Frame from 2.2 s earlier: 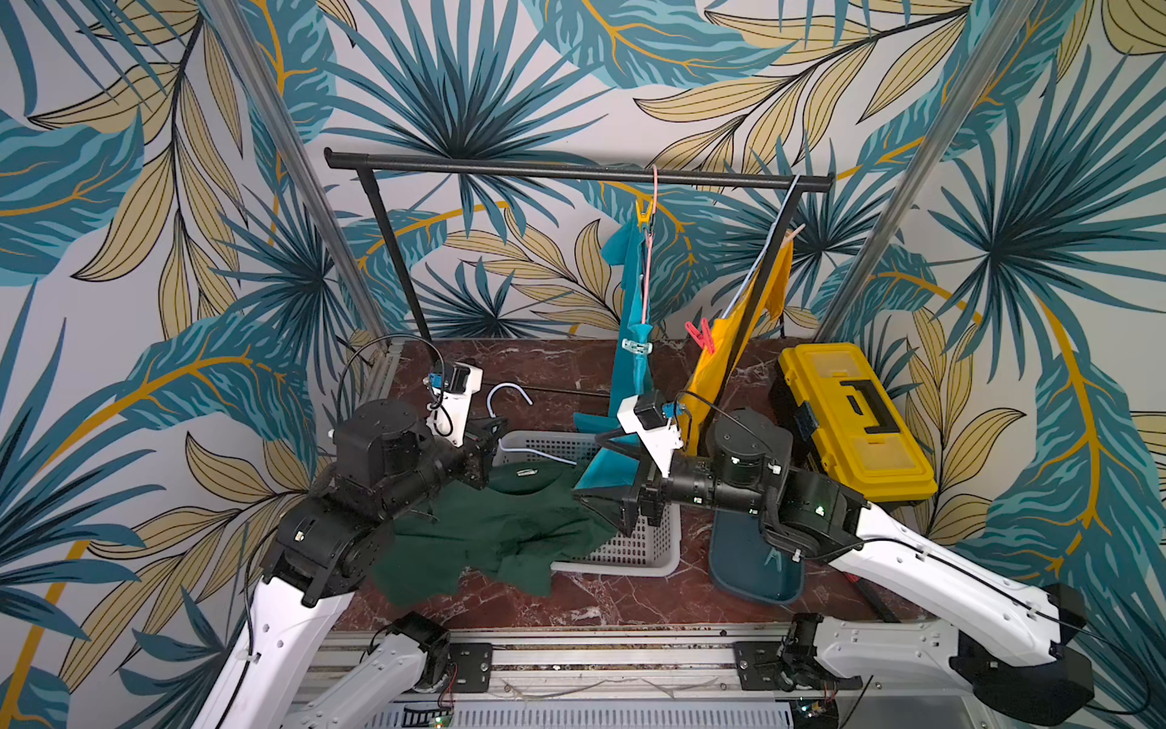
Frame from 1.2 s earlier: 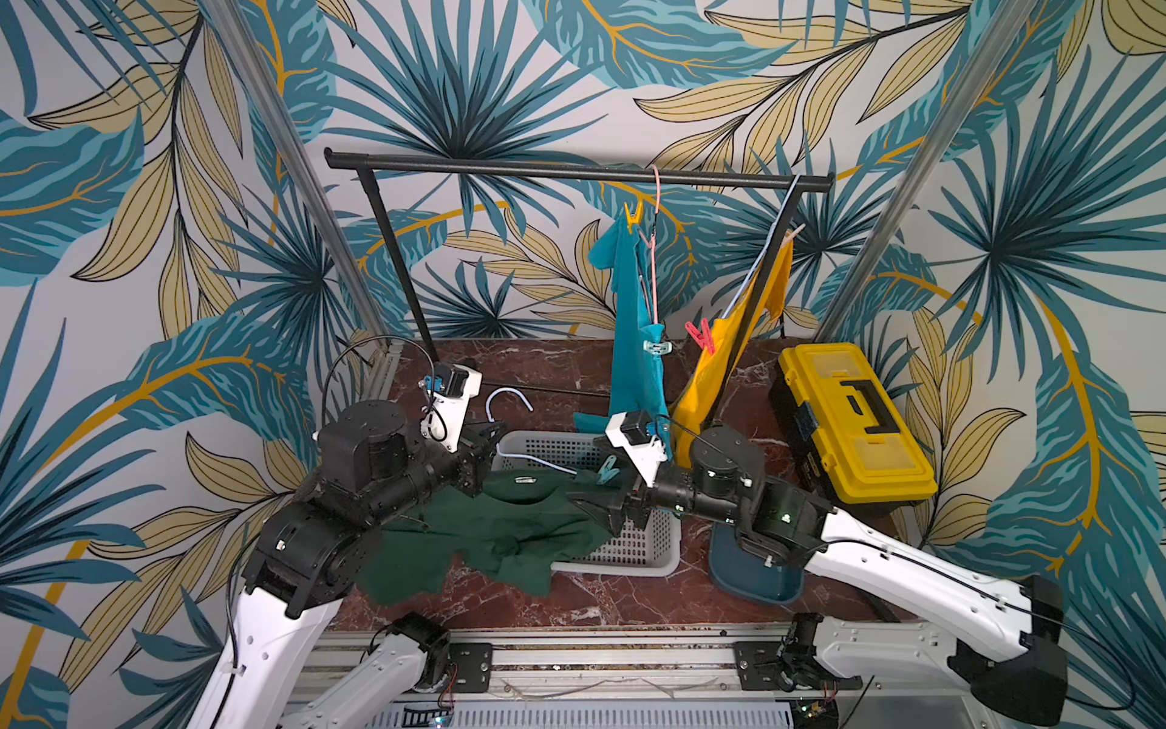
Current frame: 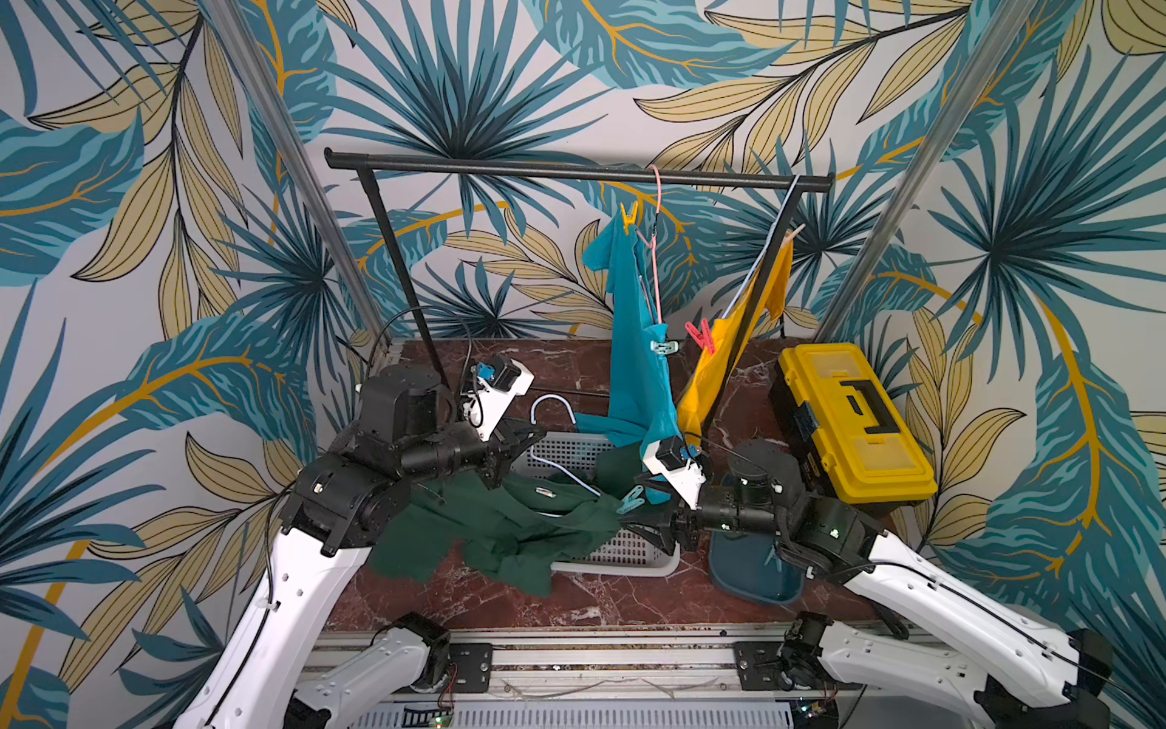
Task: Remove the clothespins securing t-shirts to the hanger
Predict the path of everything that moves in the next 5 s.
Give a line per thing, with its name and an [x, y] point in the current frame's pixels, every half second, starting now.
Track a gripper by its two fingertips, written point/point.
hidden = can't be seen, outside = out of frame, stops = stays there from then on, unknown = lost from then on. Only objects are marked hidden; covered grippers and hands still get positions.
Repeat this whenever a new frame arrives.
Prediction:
teal clothespin: [632, 499] [632, 499] [632, 499] [632, 500] [630, 501] [630, 497] [646, 491] [661, 489] [706, 491] [730, 510] [740, 531]
robot's right gripper: [621, 521]/[635, 481] [626, 516]/[637, 487] [630, 512]/[639, 489] [629, 506]/[636, 488] [630, 501]/[634, 491] [634, 495]/[636, 490] [655, 484]/[658, 479] [662, 477]/[664, 474] [718, 483]/[721, 480] [765, 485]/[777, 486] [759, 480]/[802, 493]

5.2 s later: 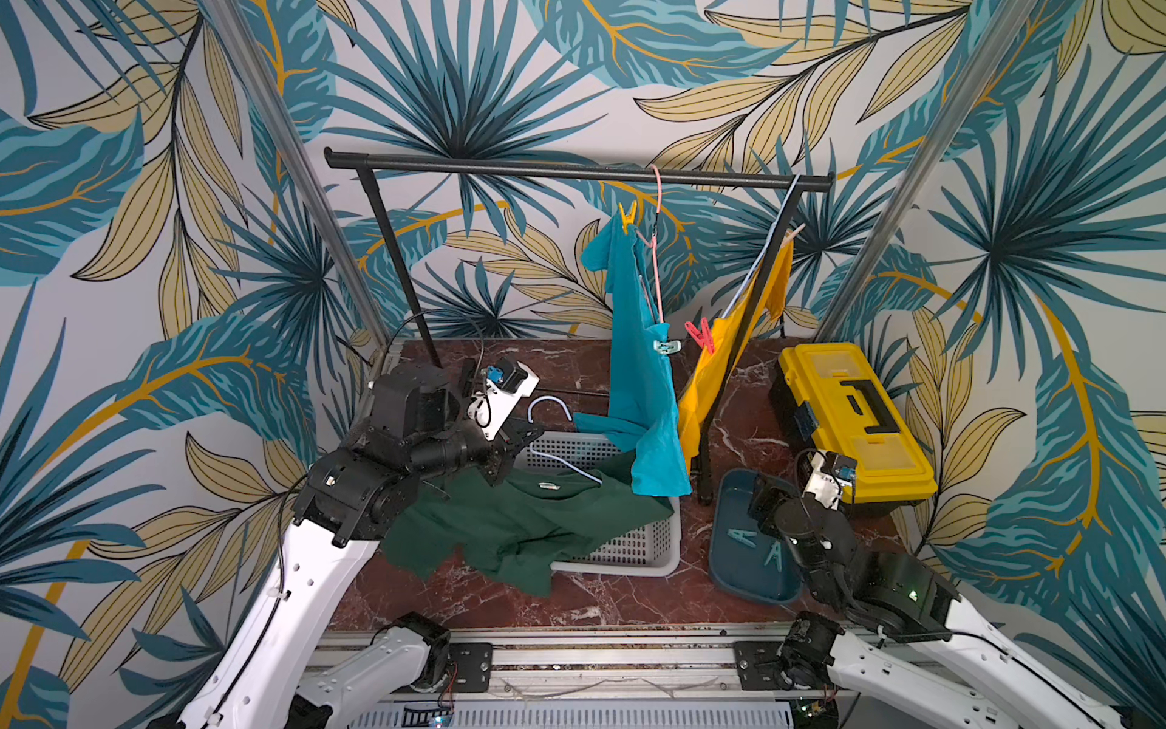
dark green t-shirt: [519, 521] [516, 521] [516, 521] [516, 521] [516, 519] [524, 516] [541, 508] [562, 481] [564, 482] stops
light blue wire hanger: [539, 459] [536, 453] [537, 451] [537, 448] [541, 445] [552, 453] [576, 463] [604, 434] [609, 437] [616, 443] [630, 463]
robot's left gripper: [541, 428]/[542, 429] [538, 420]/[539, 421] [540, 421]/[541, 422] [543, 418]/[544, 419] [549, 416]/[550, 417] [555, 413]/[557, 416] [482, 387]/[534, 410] [464, 408]/[508, 414] [495, 419]/[517, 424] [508, 419]/[508, 419] [490, 400]/[490, 400]
robot's right gripper: [757, 476]/[799, 488] [734, 430]/[774, 424] [619, 435]/[643, 406] [563, 467]/[586, 433] [544, 453]/[558, 427] [538, 442]/[538, 442] [580, 439]/[580, 439] [620, 416]/[621, 416] [628, 423]/[629, 422] [630, 425]/[631, 424] [644, 455]/[645, 454]

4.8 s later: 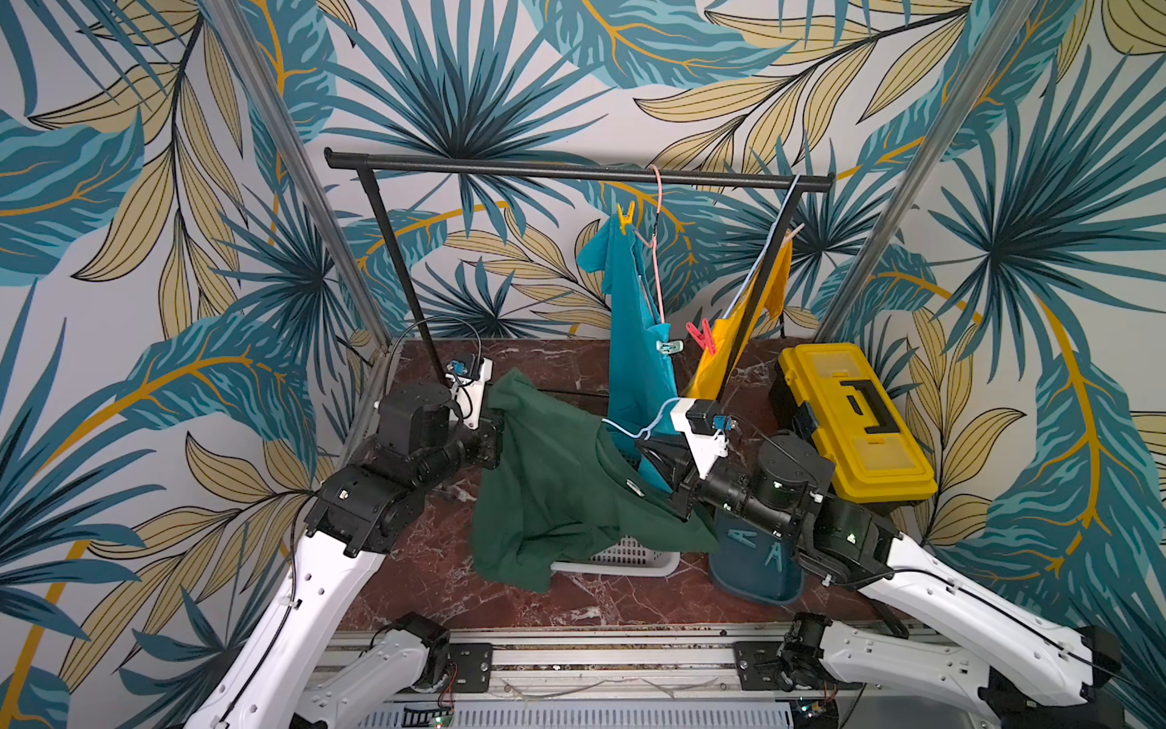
dark green t-shirt: [570, 485] [572, 487] [568, 490] [549, 481] [544, 481] [552, 489] [547, 496] [556, 494] [570, 510] stops
light blue wire hanger: [621, 456] [647, 477] [653, 486] [616, 473] [603, 468] [607, 451] [536, 377] [633, 347] [695, 366] [706, 423] [708, 461]
robot's left gripper: [501, 413]/[502, 413] [462, 375]/[462, 375] [444, 372]/[444, 372] [429, 337]/[429, 337] [433, 336]/[433, 336] [448, 374]/[448, 374] [463, 395]/[463, 395] [535, 378]/[535, 378] [587, 455]/[587, 455] [543, 437]/[586, 442] [540, 396]/[567, 417]
robot's right gripper: [637, 442]/[638, 441] [665, 470]/[666, 470] [674, 484]/[674, 484] [637, 475]/[637, 475] [628, 476]/[629, 476] [644, 459]/[645, 459] [580, 381]/[581, 380] [673, 356]/[673, 355] [731, 386]/[731, 386] [739, 436]/[739, 435] [737, 484]/[737, 483]

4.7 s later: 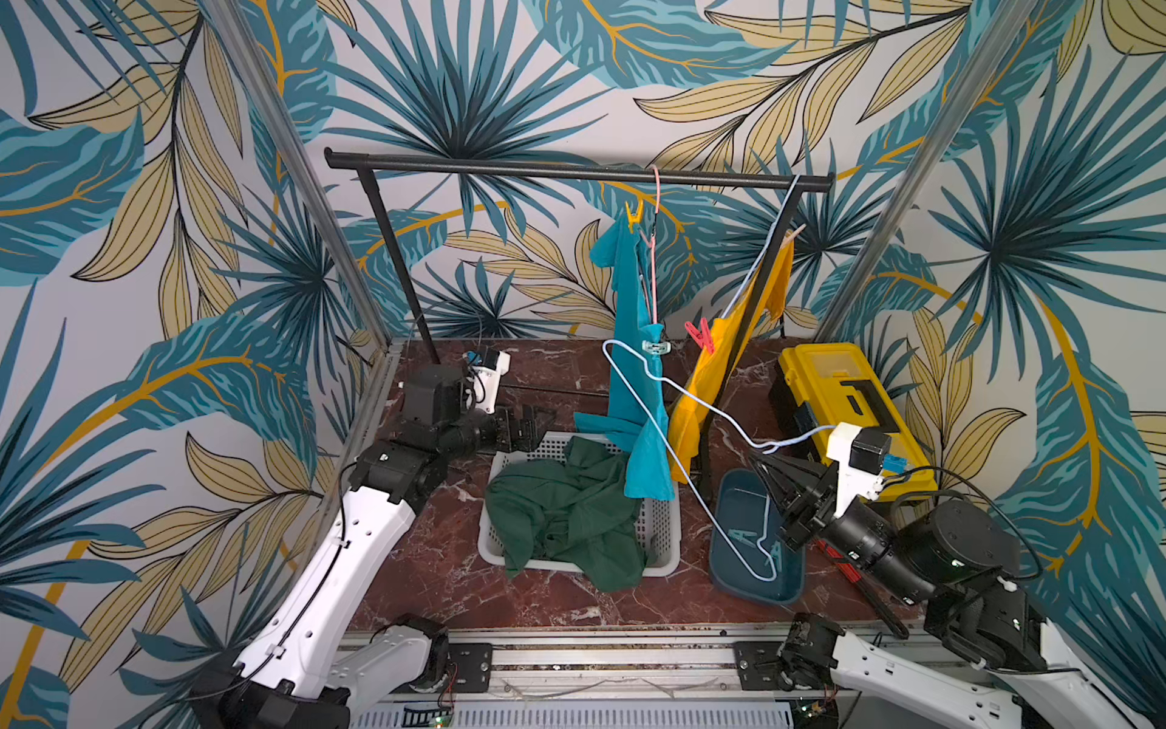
light blue wire hanger: [711, 448] [707, 470] [703, 492] [700, 514] [666, 516] [658, 514] [647, 482] [634, 443] [616, 307] [582, 202] [529, 216]
robot's left gripper: [516, 409]/[556, 415] [551, 396]/[569, 421] [552, 404]/[565, 435] [551, 404]/[560, 436] [555, 420]/[557, 439] [555, 440]/[555, 440] [546, 433]/[546, 433] [521, 414]/[521, 414] [482, 318]/[482, 318] [437, 239]/[437, 239] [384, 315]/[385, 315]
robot's right gripper: [748, 452]/[749, 452] [723, 494]/[723, 494] [717, 505]/[718, 504] [730, 506]/[730, 506] [691, 504]/[691, 503] [690, 498]/[690, 498] [689, 517]/[710, 472] [707, 511]/[733, 465] [701, 509]/[731, 462] [697, 509]/[729, 464] [688, 508]/[721, 464]

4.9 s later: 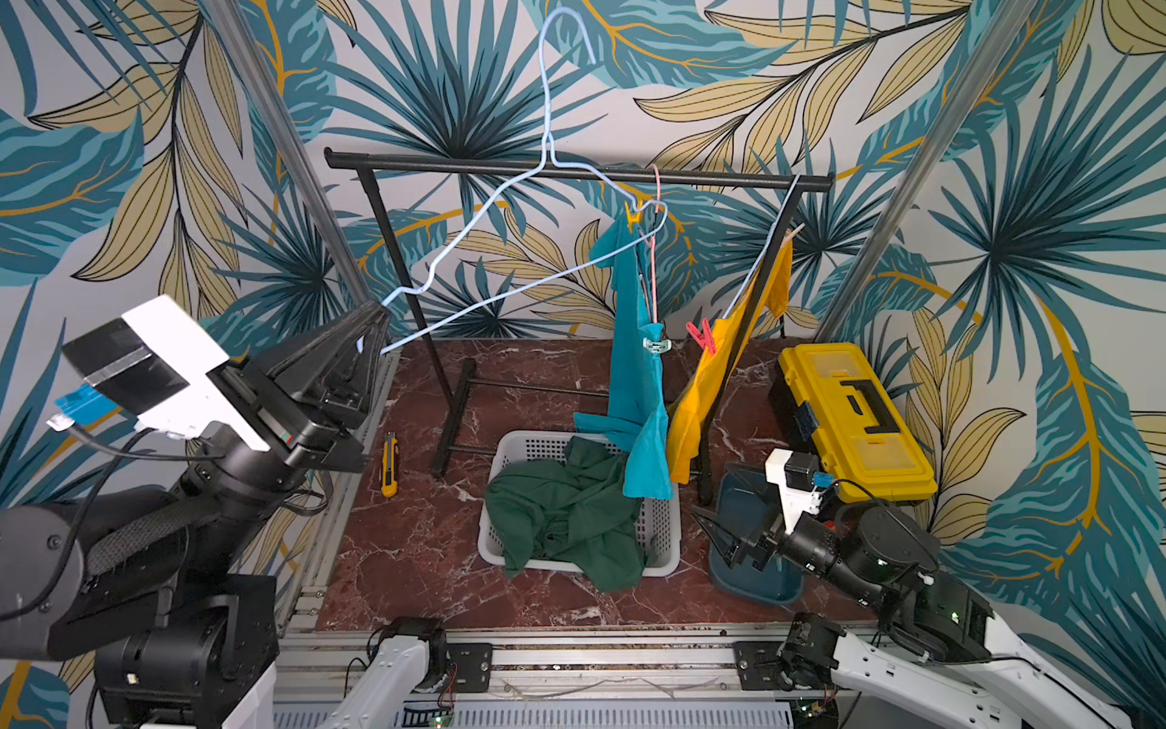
light blue wire hanger: [536, 215] [504, 220] [472, 224] [442, 232] [418, 251] [429, 255] [423, 257] stops
robot's left gripper: [388, 299]/[388, 300] [420, 317]/[420, 317] [408, 290]/[409, 290] [390, 287]/[390, 287] [377, 317]/[398, 318] [377, 351]/[443, 354] [444, 391]/[488, 393] [520, 408]/[556, 420] [588, 371]/[633, 386] [633, 371]/[682, 384] [638, 359]/[667, 366]
robot's right gripper: [692, 508]/[725, 464] [674, 505]/[707, 462] [661, 501]/[695, 458] [656, 500]/[690, 457] [664, 499]/[698, 455] [673, 493]/[708, 451] [673, 479]/[712, 444] [673, 481]/[713, 450] [687, 494]/[727, 466] [695, 496]/[736, 470] [710, 499]/[752, 472]

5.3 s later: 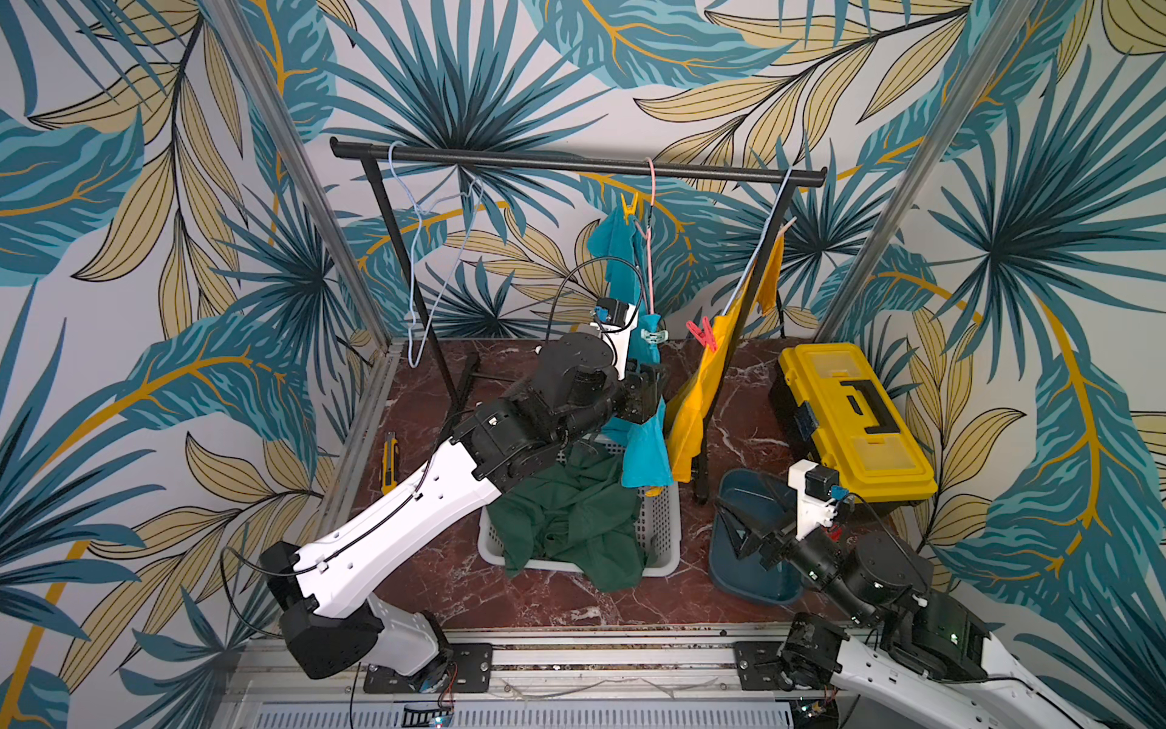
light blue wire hanger: [425, 257] [408, 255] [402, 254] [401, 249] [402, 251] [416, 256] [419, 259] [431, 257] [437, 255] [447, 252] [437, 255]
turquoise t-shirt: [629, 352] [630, 350] [636, 344] [615, 325] [596, 323] [577, 340] [545, 341] [523, 343] [523, 355] [547, 450] [556, 505]
pink hanger: [649, 262] [647, 261] [650, 248] [634, 209] [598, 202] [576, 232] [527, 244] [504, 231] [486, 235] [533, 365] [568, 439]
yellow clothespin: [630, 206] [656, 204] [679, 203] [672, 169] [644, 158] [626, 185] [586, 188] [597, 162] [609, 160] [619, 303] [632, 395]
mint green clothespin: [654, 335] [636, 334] [619, 318] [598, 279] [555, 274] [528, 298] [458, 320] [409, 334] [367, 357] [440, 430] [494, 477]
robot's left gripper: [638, 365]/[667, 371] [638, 370]/[648, 372] [622, 349]/[623, 349] [596, 299]/[597, 299] [542, 310]/[544, 311] [536, 341]/[538, 341] [475, 365]/[477, 366] [441, 378]/[442, 378] [413, 402]/[415, 403] [477, 476]/[478, 477] [491, 511]/[492, 512]
robot's right gripper: [717, 499]/[759, 473] [717, 500]/[760, 475] [717, 500]/[760, 474] [719, 500]/[762, 474] [721, 500]/[764, 474] [719, 499]/[762, 474] [707, 498]/[751, 472] [699, 493]/[744, 468] [695, 487]/[742, 465] [719, 466]/[765, 443] [650, 445]/[694, 413]

